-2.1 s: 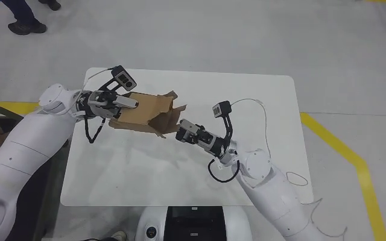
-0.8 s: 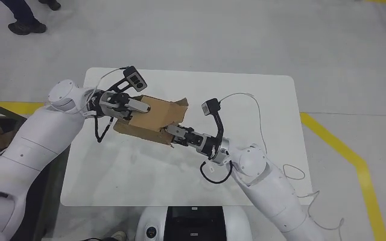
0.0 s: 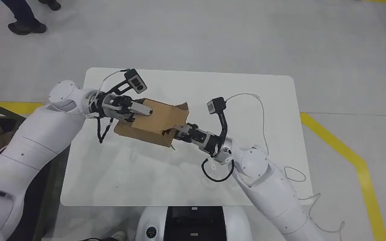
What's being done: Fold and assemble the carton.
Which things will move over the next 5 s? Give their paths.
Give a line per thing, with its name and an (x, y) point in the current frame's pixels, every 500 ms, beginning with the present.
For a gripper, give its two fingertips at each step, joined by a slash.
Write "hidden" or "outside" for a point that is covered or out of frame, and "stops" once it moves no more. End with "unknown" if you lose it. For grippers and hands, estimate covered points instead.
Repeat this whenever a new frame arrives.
brown cardboard carton: (153, 122) (148, 120) (146, 120) (144, 120) (145, 123) (148, 125) (145, 118) (142, 112) (140, 108) (144, 111) (147, 114)
robot's left gripper: (153, 113)/(153, 113) (146, 110)/(146, 110) (144, 111)/(143, 111) (141, 109)/(140, 108) (143, 113)/(142, 113) (148, 114)/(148, 114) (151, 115)/(151, 115) (145, 106)/(144, 106) (141, 98)/(141, 98) (146, 101)/(146, 100) (149, 105)/(149, 104)
robot's right gripper: (172, 122)/(170, 126) (184, 120)/(177, 124) (169, 134)/(168, 135) (176, 123)/(172, 126) (208, 104)/(186, 104) (210, 115)/(176, 113) (202, 119)/(170, 118) (208, 108)/(183, 110) (189, 127)/(167, 131) (187, 107)/(167, 115) (193, 99)/(168, 108)

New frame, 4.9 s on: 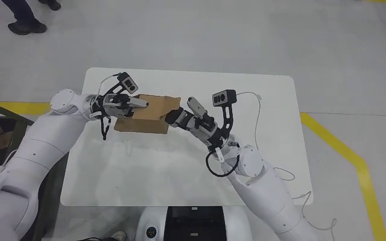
robot's left gripper: (149, 105)/(149, 105) (149, 103)/(148, 102) (147, 103)/(147, 103) (146, 104)/(146, 103) (148, 105)/(148, 104) (149, 107)/(148, 107) (148, 108)/(148, 108) (150, 109)/(150, 109) (149, 109)/(149, 108) (147, 107)/(147, 107) (150, 113)/(150, 113)
robot's right gripper: (192, 100)/(167, 110) (199, 94)/(170, 107) (200, 92)/(166, 116) (215, 87)/(175, 110) (209, 86)/(171, 110) (204, 88)/(165, 116) (212, 90)/(169, 118) (210, 86)/(169, 114) (206, 91)/(165, 122) (221, 91)/(175, 117) (204, 97)/(167, 118)

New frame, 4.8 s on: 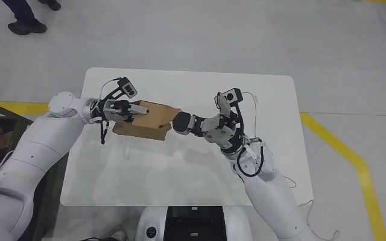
robot's right gripper: (222, 94)/(174, 117) (198, 95)/(169, 115) (196, 96)/(169, 116) (192, 107)/(173, 109) (175, 113)/(175, 107) (172, 109)/(177, 103) (170, 119)/(183, 104) (165, 122)/(181, 103) (161, 124)/(180, 101) (158, 123)/(179, 100) (170, 119)/(192, 97)

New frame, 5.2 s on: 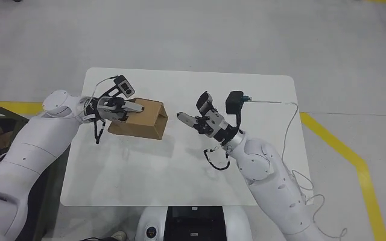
brown cardboard carton: (139, 118) (143, 121) (147, 112) (147, 111) (151, 118) (167, 124) (174, 120) (181, 117) (188, 113) stops
robot's left gripper: (145, 109)/(144, 109) (158, 119)/(158, 118) (163, 109)/(163, 109) (163, 106)/(163, 106) (168, 117)/(168, 117) (182, 126)/(182, 126) (185, 122)/(185, 122) (187, 121)/(204, 126) (185, 104)/(211, 105) (165, 81)/(184, 77) (134, 76)/(155, 79)
robot's right gripper: (177, 117)/(197, 96) (194, 115)/(211, 93) (209, 116)/(224, 96) (212, 110)/(221, 92) (210, 114)/(230, 92) (218, 117)/(241, 96) (218, 117)/(241, 96) (218, 117)/(241, 96) (218, 117)/(241, 96) (218, 117)/(241, 96) (200, 126)/(222, 104)

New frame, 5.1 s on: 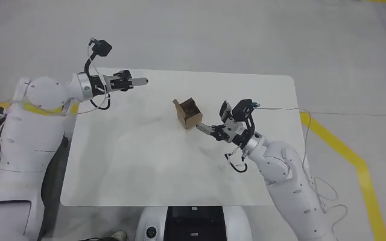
brown cardboard carton: (188, 113) (188, 113) (188, 113) (194, 112) (201, 110) (206, 108) (210, 108) (215, 108) (219, 110) stops
robot's left gripper: (131, 78)/(147, 81) (116, 86)/(125, 94) stops
robot's right gripper: (196, 127)/(218, 105) (184, 129)/(210, 110) (186, 126)/(213, 108) (169, 129)/(198, 112) (191, 117)/(221, 111) (209, 115)/(241, 111) (189, 111)/(222, 103) (217, 111)/(250, 111) (212, 110)/(237, 110) (225, 113)/(233, 113) (225, 109)/(232, 110)

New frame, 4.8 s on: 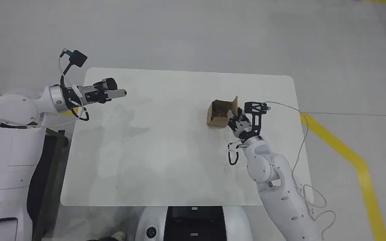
brown cardboard carton: (221, 113) (219, 112) (214, 105) (213, 106) (212, 107) (208, 105) (205, 103) (198, 102) (192, 100) stops
robot's left gripper: (116, 85)/(125, 94) (116, 85)/(125, 94) (116, 85)/(125, 94) (116, 85)/(125, 94) (116, 85)/(125, 94) (131, 89)/(137, 109) (159, 95)/(160, 121) (167, 95)/(167, 126) (172, 93)/(171, 125) (176, 95)/(176, 121) (178, 97)/(178, 117)
robot's right gripper: (227, 110)/(234, 111) (230, 111)/(230, 111) (225, 105)/(225, 105) (227, 112)/(227, 112) (226, 112)/(226, 112) (230, 109)/(230, 109) (218, 112)/(218, 113) (210, 111)/(210, 111) (202, 110)/(202, 110) (202, 108)/(202, 108) (204, 106)/(203, 107)

